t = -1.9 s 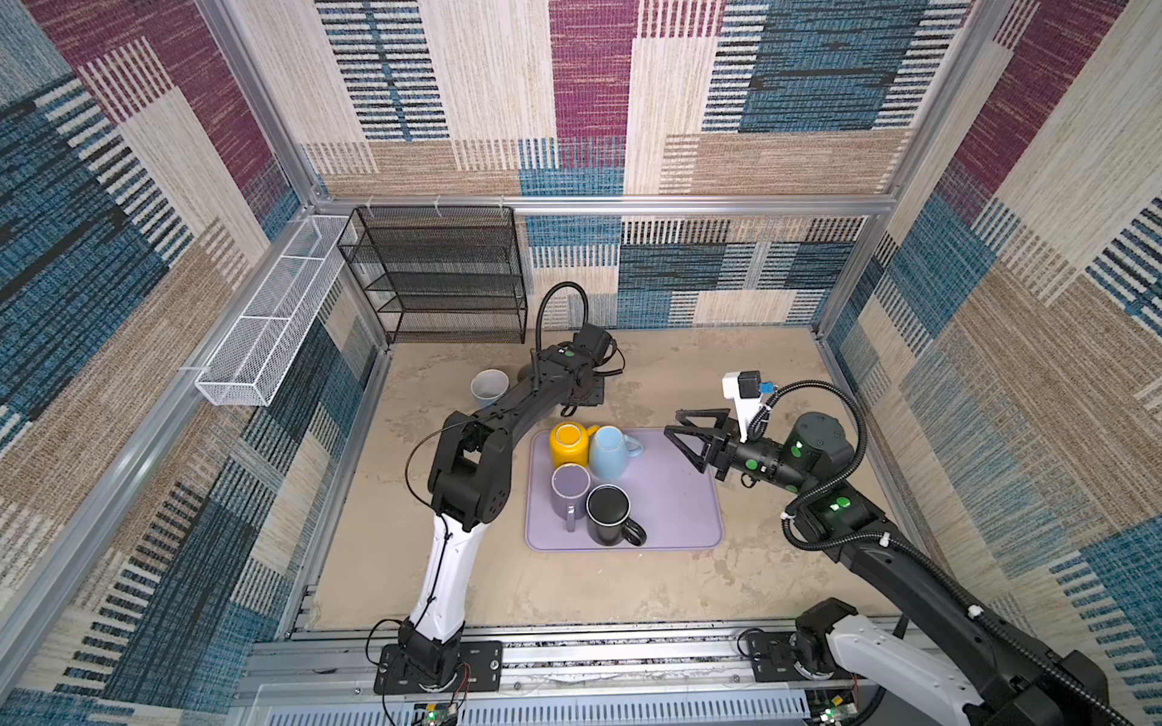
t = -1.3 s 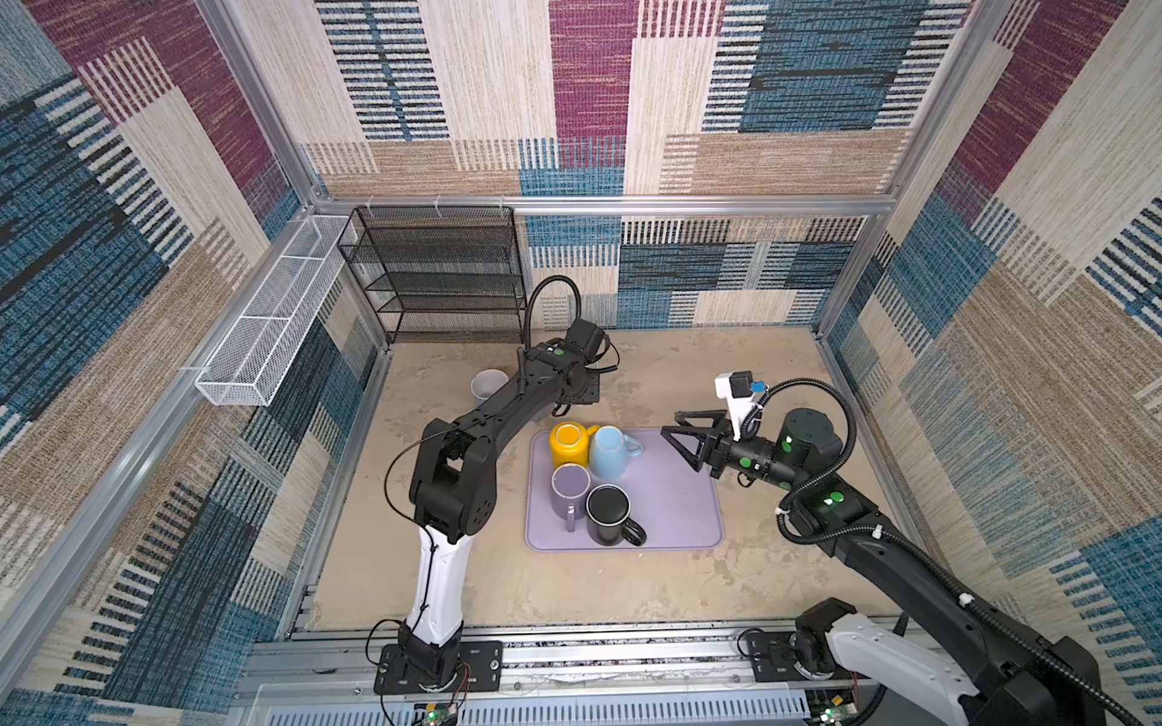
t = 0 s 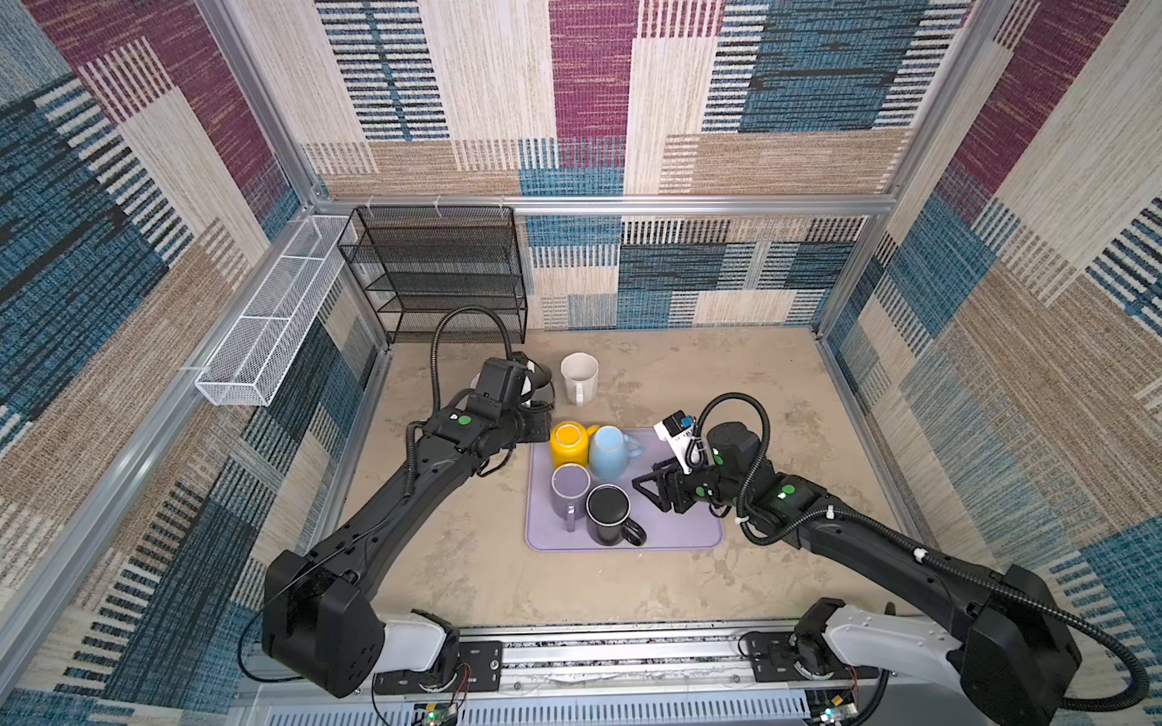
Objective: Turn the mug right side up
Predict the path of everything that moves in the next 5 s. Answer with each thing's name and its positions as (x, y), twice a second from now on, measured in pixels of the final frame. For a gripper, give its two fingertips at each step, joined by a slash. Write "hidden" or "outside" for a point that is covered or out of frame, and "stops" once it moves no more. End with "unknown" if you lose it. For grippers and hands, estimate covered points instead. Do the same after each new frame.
black mug: (610, 515) (610, 515) (610, 515) (610, 515) (618, 505) (630, 492) (633, 487) (634, 482) (639, 473) (640, 449) (638, 416)
robot's left gripper: (535, 419)/(550, 418) (526, 424)/(540, 423) (524, 431)/(538, 430) (521, 433)/(535, 432) (520, 435)/(534, 434) (518, 435)/(532, 435) (516, 436)/(531, 435) (514, 437)/(529, 436) (514, 435)/(529, 434) (514, 432)/(530, 431) (519, 426)/(534, 426)
robot's right gripper: (633, 483)/(653, 470) (623, 515)/(644, 499) (616, 531)/(637, 515) (624, 529)/(638, 520) (631, 522)/(640, 516) (645, 511)/(659, 505) (641, 500)/(657, 494) (643, 498)/(652, 495) (648, 496)/(655, 493) (654, 475)/(661, 472) (655, 446)/(662, 443)

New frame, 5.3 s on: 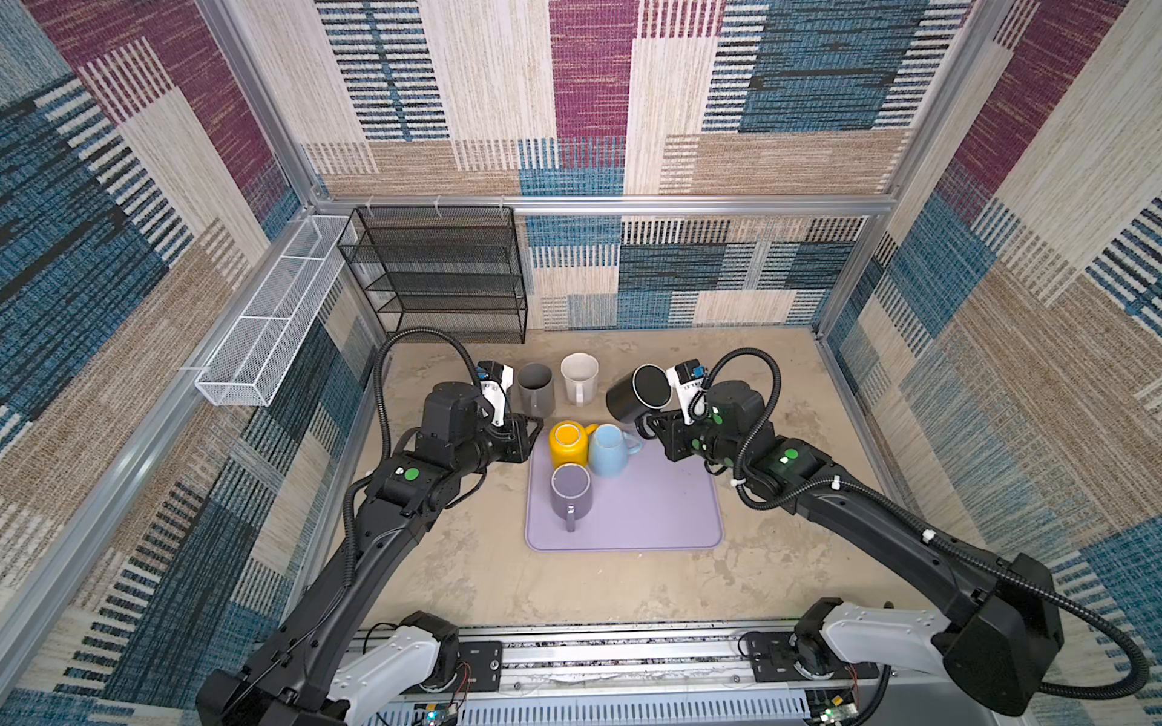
black mug: (637, 396) (615, 368) (600, 351) (592, 350) (589, 347) (585, 347) (582, 346) (585, 346) (586, 350) (580, 361) (565, 383)
robot's left gripper: (528, 422)/(542, 422) (552, 415)/(564, 416) (571, 396)/(580, 398) (582, 386)/(588, 392) (586, 378)/(589, 384) (587, 376)/(589, 381) (586, 379)/(587, 382) (585, 378)/(586, 381) (585, 379)/(586, 382) (576, 388)/(579, 389) (562, 410)/(566, 411)
robot's right gripper: (647, 420)/(654, 418) (628, 396)/(632, 394) (617, 380)/(619, 377) (612, 382)/(612, 378) (608, 381)/(607, 376) (597, 385)/(596, 380) (593, 389)/(591, 384) (591, 388)/(590, 383) (587, 413)/(586, 396) (604, 420)/(607, 400) (617, 422)/(624, 403)

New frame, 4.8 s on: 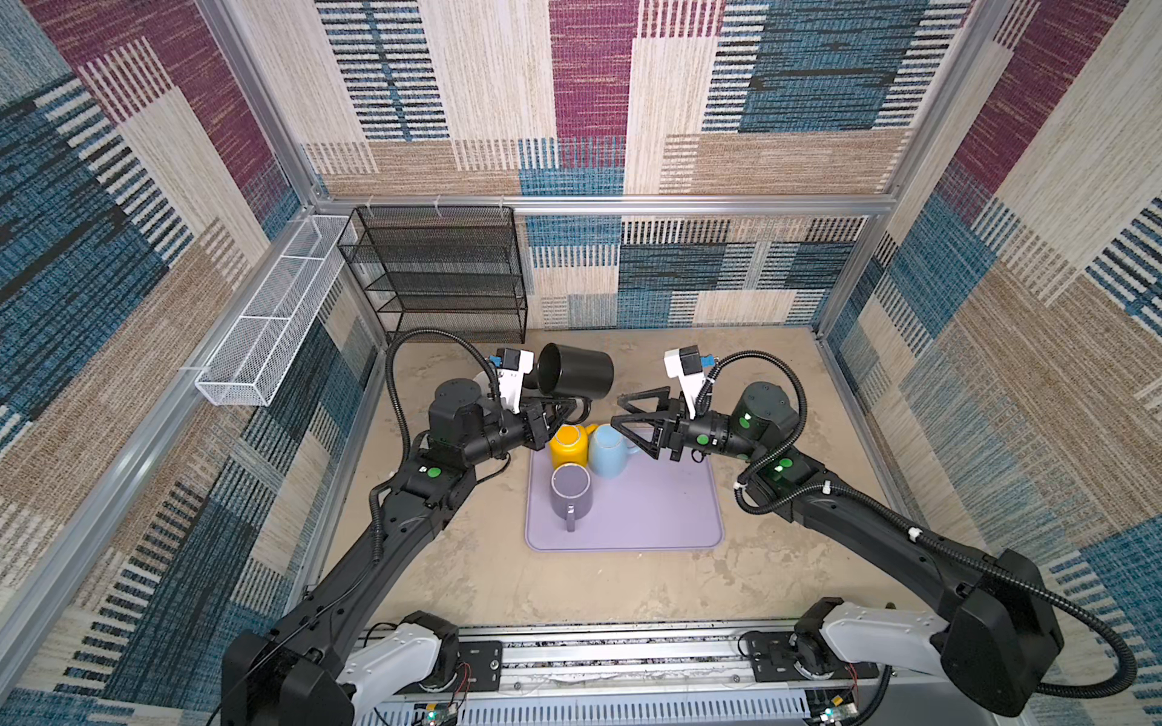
black mug: (576, 374) (539, 389) (494, 393) (457, 394) (439, 394) (439, 390) (443, 388) stops
robot's left gripper: (570, 402)/(574, 402) (539, 418)/(544, 417) (494, 418)/(500, 417) (457, 424)/(463, 423) (443, 431)/(448, 430) (443, 422)/(448, 421) (444, 420)/(449, 419) (447, 417)/(452, 417) stops

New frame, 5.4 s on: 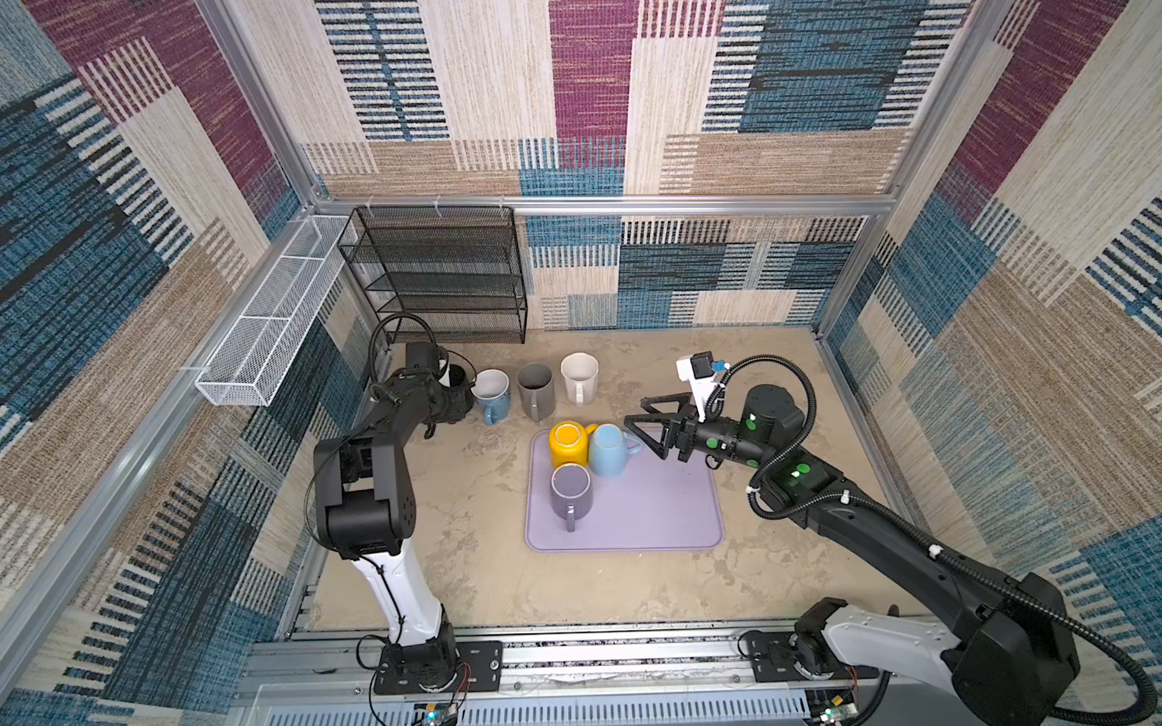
robot's left gripper: (443, 411)/(458, 410) (438, 408)/(455, 404) (463, 408)/(480, 405) (503, 450)/(520, 447) (524, 496)/(541, 493) (554, 507)/(572, 507) (564, 513)/(580, 515) (566, 513)/(579, 514) (567, 509)/(576, 510) (568, 507)/(570, 507) (564, 507)/(566, 507)
robot's right gripper: (626, 420)/(642, 404) (630, 422)/(649, 407) (631, 429)/(657, 418) (632, 437)/(662, 431) (633, 438)/(664, 434) stops

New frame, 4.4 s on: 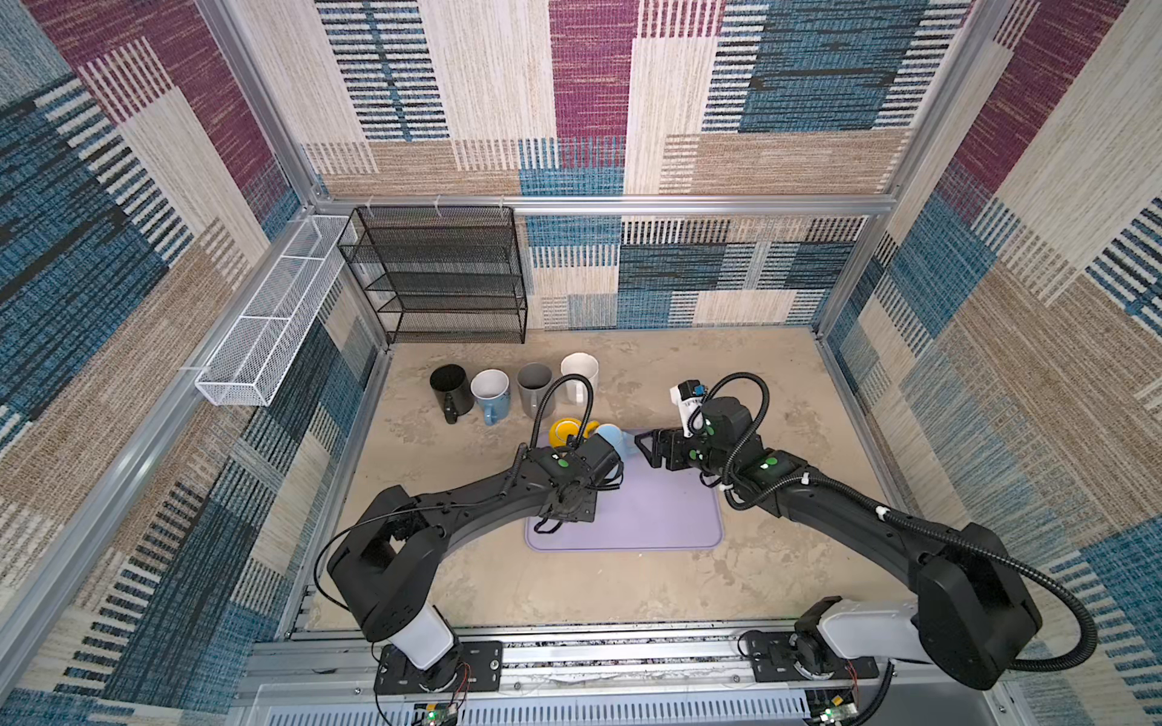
purple mug: hidden hidden hidden hidden (587, 441) (574, 409) (582, 390) (592, 381) (597, 378) stops
robot's left gripper: (568, 507)/(570, 507) (564, 506)/(567, 507) (565, 497)/(567, 497) (574, 478)/(576, 479) (583, 471)/(585, 471) (567, 438)/(569, 438) (575, 416)/(577, 416) (587, 410)/(588, 410) (592, 408)/(593, 409) stops
robot's right gripper: (636, 440)/(667, 436) (637, 441)/(669, 437) (640, 446)/(672, 442) (641, 444)/(671, 440) (642, 441)/(672, 436) (636, 442)/(661, 436) (624, 440)/(637, 431) (617, 435)/(622, 425) (612, 420)/(615, 412) (609, 411)/(610, 405) (610, 409)/(610, 405)

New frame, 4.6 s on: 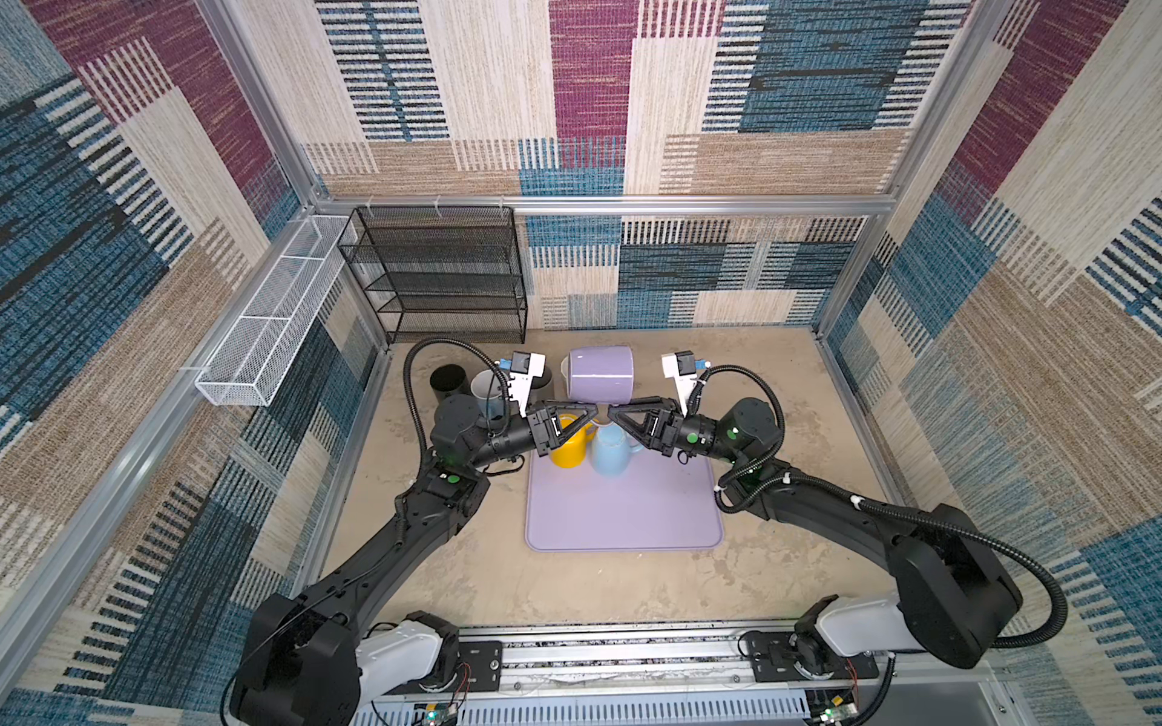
purple mug: (601, 376) (602, 375) (602, 374) (604, 373) (609, 372) (615, 368) (627, 356) (630, 353) (629, 362) (626, 371) (625, 378)
robot's left gripper: (595, 409)/(596, 409) (599, 407)/(599, 407) (599, 407)/(600, 407) (595, 405)/(599, 408) (583, 410)/(591, 411) (556, 418)/(567, 418) (542, 425)/(552, 424) (542, 427)/(551, 427) (535, 427)/(545, 427) (517, 430)/(530, 429) (520, 432)/(534, 431)
robot's right gripper: (609, 411)/(609, 406) (610, 409)/(609, 405) (612, 409)/(612, 407) (614, 406)/(614, 404) (619, 405)/(620, 402) (622, 400)/(625, 398) (633, 383)/(639, 383) (635, 375)/(641, 375) (633, 381)/(640, 381) (630, 388)/(637, 388) (627, 394)/(634, 394)

